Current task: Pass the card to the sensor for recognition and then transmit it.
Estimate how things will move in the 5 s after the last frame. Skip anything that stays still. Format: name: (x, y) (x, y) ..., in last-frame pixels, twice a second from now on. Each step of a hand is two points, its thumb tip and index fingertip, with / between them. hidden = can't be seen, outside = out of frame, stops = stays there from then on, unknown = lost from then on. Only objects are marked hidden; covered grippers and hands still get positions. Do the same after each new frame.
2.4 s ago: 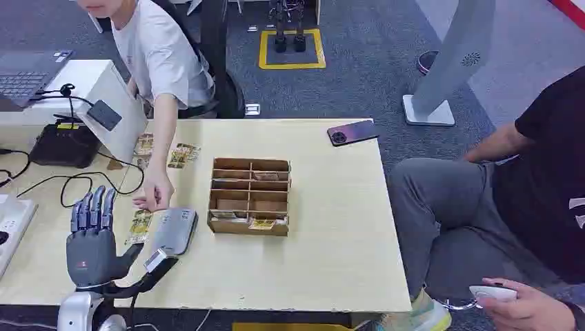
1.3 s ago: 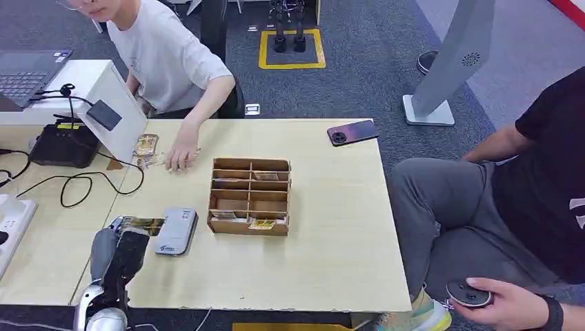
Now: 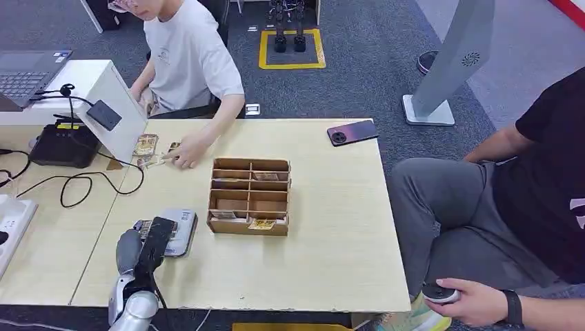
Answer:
gold printed card: (156, 228) (143, 200) (131, 172) (133, 151) (150, 142) hidden hidden (146, 146) stops
gray card reader: (175, 230) (183, 229) (191, 227) stops
patterned trading card: (178, 150) (166, 147) (154, 143) (146, 144) (146, 144) hidden hidden hidden hidden hidden hidden
white handheld controller: (441, 293) (434, 264) (426, 234) (416, 226) (417, 226) (452, 202) (487, 178) (460, 178) (444, 181) (432, 189) (426, 193)
five-fingered robot hand: (149, 230)/(140, 222) (137, 203)/(125, 197) (126, 176)/(110, 171) (127, 159)/(110, 152) (136, 155)/(130, 147) (177, 185)/(169, 155) (218, 214)/(207, 162) (233, 216)/(235, 168) (233, 211)/(235, 163) (236, 205)/(237, 160) (232, 205)/(232, 160)
white-shirted person's hand, image right: (173, 150)/(163, 157) (164, 145)/(161, 155) (155, 140)/(159, 152) (152, 142)/(148, 153) (154, 145)/(147, 155) (146, 144)/(143, 159) (138, 144)/(138, 162) (140, 140)/(135, 156) (142, 136)/(143, 147) (135, 134)/(134, 144) (152, 147)/(151, 163)
black-shirted operator's hand with wristwatch: (437, 282)/(426, 301) (429, 251)/(416, 268) (421, 221)/(405, 235) (418, 215)/(396, 226) (420, 215)/(396, 225) (453, 192)/(432, 198) (486, 168)/(469, 172) (459, 169)/(441, 173) (442, 174)/(425, 177) (431, 183)/(413, 185) (426, 187)/(408, 189)

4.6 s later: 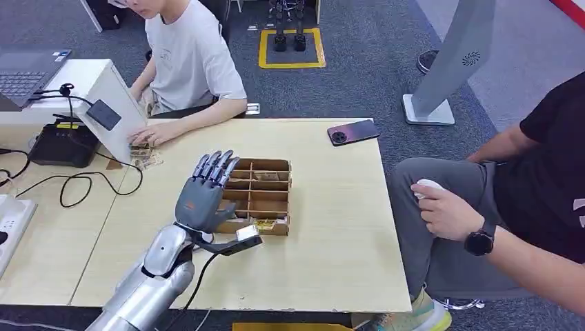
pale printed card: (151, 160) (151, 160) (160, 163) (141, 143) stops
white handheld controller: (430, 191) (425, 193) (440, 187) (469, 175) (458, 176) (450, 182) (446, 179) (442, 176) (434, 175) (435, 181) (434, 185)
five-fingered robot hand: (237, 204)/(238, 159) (231, 206)/(230, 160) (228, 208)/(227, 160) (224, 199)/(221, 149) (220, 190)/(218, 137) (219, 195)/(220, 144) (219, 196)/(220, 146) (219, 198)/(219, 148) (226, 198)/(227, 147) (229, 198)/(229, 146) (231, 206)/(235, 155)
white-shirted person's hand, image right: (133, 133)/(132, 144) (156, 151)/(156, 168) (169, 155)/(170, 166) (145, 133)/(144, 141) (150, 133)/(148, 143) (171, 153)/(167, 167) (185, 175)/(189, 189) (197, 176)/(203, 192) (218, 163)/(224, 172) (214, 163)/(218, 171) (189, 167)/(199, 176)
black-shirted operator's hand with wristwatch: (429, 185)/(411, 187) (425, 187)/(407, 190) (438, 181)/(420, 183) (467, 167)/(448, 170) (456, 169)/(438, 172) (448, 176)/(430, 178) (445, 173)/(427, 176) (441, 170)/(423, 172) (433, 168)/(415, 171) (435, 176)/(417, 179) (436, 181)/(418, 185)

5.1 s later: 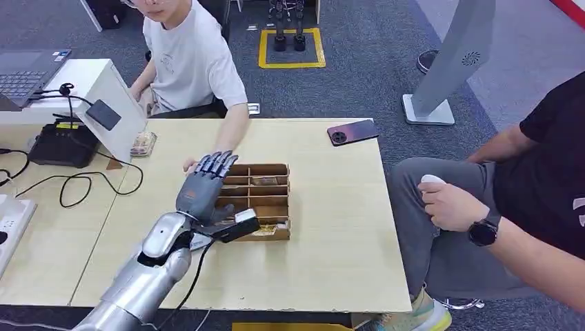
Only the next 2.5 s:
gold printed card: hidden hidden hidden (192, 134) (164, 119) hidden
white handheld controller: (434, 186) (435, 186) (482, 161) (500, 155) (430, 186) (441, 198)
five-fingered robot hand: (231, 208)/(236, 157) (228, 197)/(231, 182) (217, 170)/(218, 158) (197, 137)/(192, 125) (169, 125)/(166, 114) (177, 129)/(172, 119)
white-shirted person's hand, image right: (185, 168)/(195, 177) (181, 175)/(194, 181) (184, 172)/(195, 180) (187, 158)/(193, 174) (175, 131)/(176, 153) (171, 133)/(171, 150)
black-shirted operator's hand with wristwatch: (436, 182)/(418, 187) (438, 183)/(420, 187) (481, 157)/(461, 162) (499, 150)/(477, 156) (436, 182)/(412, 187) (445, 191)/(420, 194)

